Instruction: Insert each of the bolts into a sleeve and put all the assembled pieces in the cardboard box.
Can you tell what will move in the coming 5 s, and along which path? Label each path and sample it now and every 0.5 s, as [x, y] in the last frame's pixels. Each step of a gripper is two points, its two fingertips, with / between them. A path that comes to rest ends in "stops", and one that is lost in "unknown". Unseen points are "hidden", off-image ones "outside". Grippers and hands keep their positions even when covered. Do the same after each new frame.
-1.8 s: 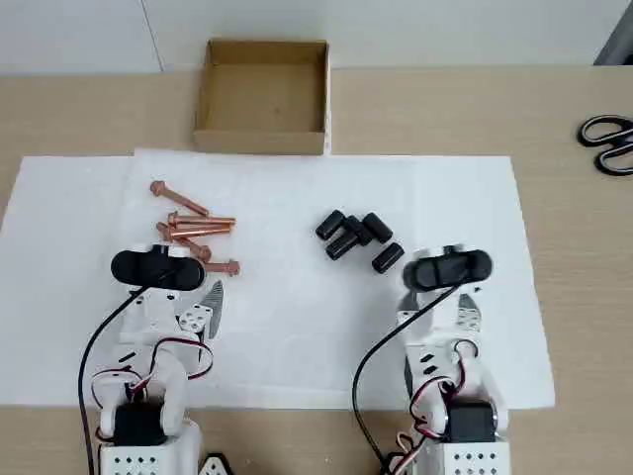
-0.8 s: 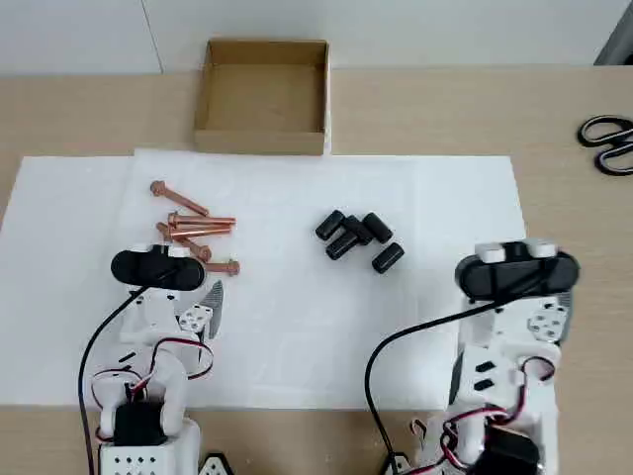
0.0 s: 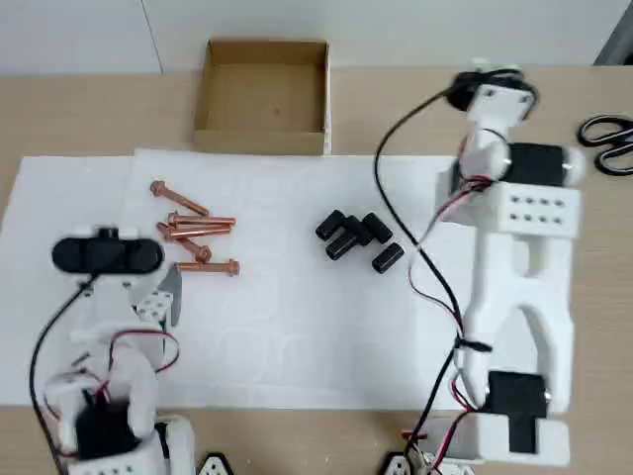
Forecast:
black sleeve: [388, 257] [388, 257] [388, 257] [388, 257] [388, 257] [383, 255] [383, 246] [389, 234] [391, 232] stops
left gripper: [121, 257]/[176, 263] [127, 249]/[178, 253] [163, 249]/[217, 259] [163, 249]/[217, 259] [164, 252]/[217, 262] [165, 253]/[218, 264] [167, 245]/[218, 253] [170, 230]/[219, 233] [177, 228]/[219, 238] [186, 228]/[218, 248] [193, 231]/[219, 259]
right gripper: [453, 183]/[500, 183] [388, 212]/[425, 218] [363, 237]/[405, 251] [364, 238]/[403, 262] [368, 241]/[400, 268] [372, 245]/[390, 265] [377, 238]/[387, 255] [382, 226]/[389, 242] [384, 224]/[391, 239] stops

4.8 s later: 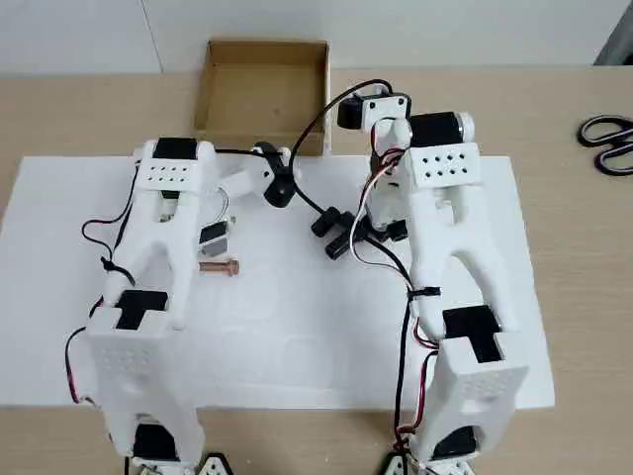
copper bolt: [206, 267] [206, 267] [206, 267] [206, 268] [207, 271] [207, 245] [201, 208] hidden hidden [238, 121] [255, 156]
black sleeve: [395, 232] [395, 232] [395, 232] [395, 232] [395, 232] [395, 229] [397, 225] [429, 178] hidden hidden hidden
left gripper: [191, 228]/[218, 254] [196, 235]/[221, 265] [201, 243]/[224, 276] [207, 251]/[226, 281] [215, 260]/[224, 276] [216, 235]/[225, 248] [213, 198]/[224, 210] [202, 152]/[217, 158] [192, 132]/[209, 135] [231, 105]/[249, 107] [240, 137]/[262, 136]
right gripper: [388, 224]/[394, 239] [388, 224]/[394, 239] [388, 224]/[394, 239] [388, 224]/[394, 239] [388, 224]/[394, 239] [388, 221]/[395, 237] [389, 217]/[397, 233] [413, 192]/[437, 181] [398, 213]/[420, 201] [353, 250]/[372, 242] [327, 259]/[346, 251]

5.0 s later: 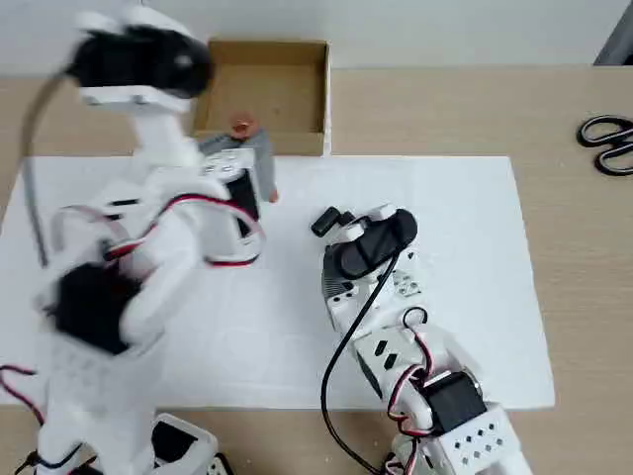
copper bolt: [255, 156] [297, 196] [303, 213] [303, 214] [315, 222] [313, 228] [314, 244] [319, 262] [330, 256] [347, 229] hidden
black sleeve: hidden hidden [323, 275] [323, 275] hidden hidden hidden hidden [332, 265] [350, 240] hidden
left gripper: [240, 137]/[262, 136] [288, 179]/[306, 180] [295, 199]/[313, 200] [292, 197]/[311, 198] [305, 204]/[323, 206] [302, 210]/[320, 212] [302, 227]/[320, 230] [304, 247]/[328, 257] [265, 241]/[309, 256] [164, 217]/[236, 222] [142, 214]/[218, 215]
right gripper: [327, 259]/[346, 251] [315, 273]/[334, 263] [313, 279]/[332, 268] [313, 280]/[331, 269] [313, 280]/[331, 269] [312, 280]/[331, 270] [312, 282]/[330, 271] [313, 281]/[332, 270] [322, 271]/[341, 261] [340, 248]/[359, 239] [320, 191]/[338, 183]

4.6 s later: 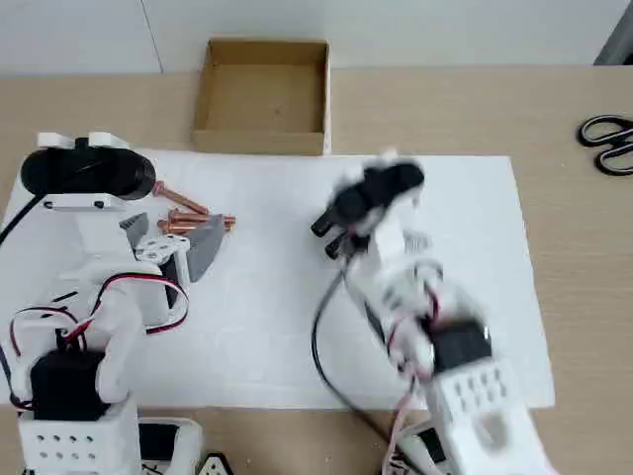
copper bolt: [350, 224] hidden hidden hidden hidden [289, 109] stops
black sleeve: [353, 236] hidden hidden hidden hidden [295, 123] stops
black sleeve: hidden hidden [377, 227] [377, 227] [377, 227] [377, 227] [377, 227] [377, 227] [377, 228] [386, 228] [393, 228]
right gripper: [344, 243]/[363, 235] [314, 178]/[332, 171] [285, 113]/[301, 107] [276, 96]/[304, 86] [294, 87]/[330, 77] [338, 106]/[376, 98] [367, 158]/[401, 150] [365, 216]/[390, 198] [367, 233]/[383, 216] [376, 232]/[390, 218] [382, 231]/[395, 218]

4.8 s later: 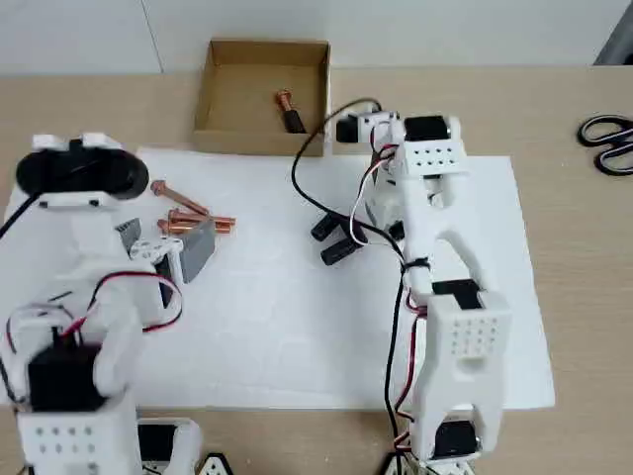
copper bolt: [179, 198] [179, 198] [179, 198] [179, 198] [171, 200] [182, 171] [197, 134] [213, 97] [221, 136] [238, 149] [260, 145]
copper bolt: [201, 220] [201, 220] [201, 220] [201, 220] [195, 231] [194, 234] [194, 234] [194, 234] [194, 234] hidden hidden
copper bolt: [196, 228] [196, 228] [196, 228] [196, 228] [189, 238] [187, 242] [186, 243] [186, 244] [186, 244] hidden hidden
copper bolt: [188, 237] [188, 237] [188, 237] [188, 237] [179, 245] [176, 249] [174, 251] [172, 252] [172, 252] hidden hidden
black sleeve: [392, 229] [395, 227] [398, 225] [398, 225] [398, 225] [406, 215] [417, 203] [427, 191] hidden hidden hidden
left gripper: [137, 218]/[213, 218] [145, 210]/[208, 196] [153, 202]/[203, 175] [157, 208]/[190, 187] [160, 205]/[178, 194] [173, 170]/[188, 163] [188, 128]/[204, 122] [203, 86]/[221, 82] [213, 126]/[231, 124] [229, 137]/[249, 136] [249, 128]/[270, 129]
right gripper: [381, 232]/[394, 219] [384, 230]/[397, 217] [387, 229]/[400, 216] [387, 229]/[400, 216] [387, 229]/[400, 216] [394, 222]/[410, 210] [403, 213]/[422, 202] [411, 205]/[435, 194] [394, 248]/[418, 238] [377, 266]/[399, 257] [358, 267]/[379, 260]

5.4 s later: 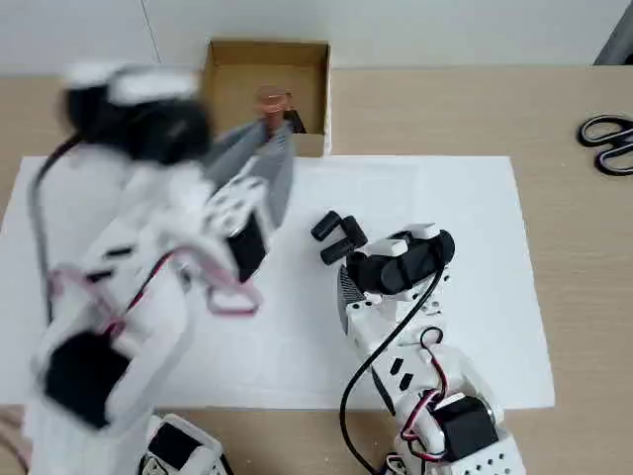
copper bolt: [278, 142] [296, 180] [318, 214] [318, 220] [319, 231] [320, 255] [327, 275] hidden [342, 112] hidden hidden
black sleeve: [357, 266] [336, 277] [333, 280] [331, 280] [331, 280] [330, 282] [330, 282] [354, 267] [347, 149] [311, 79] [299, 86]
left gripper: [265, 122]/[288, 123] [287, 166]/[306, 167] [310, 199]/[328, 202] [309, 207]/[327, 208] [309, 220]/[328, 221] [312, 248]/[331, 250] [305, 262]/[350, 295] [211, 230]/[284, 249] [182, 220]/[261, 232] stops
right gripper: [343, 268]/[364, 262] [321, 280]/[342, 273] [319, 284]/[340, 276] [318, 284]/[338, 276] [318, 284]/[338, 276] [318, 286]/[338, 278] [318, 286]/[339, 278] [343, 273]/[364, 265] [337, 159]/[357, 151] [306, 90]/[324, 83] [296, 96]/[312, 90]

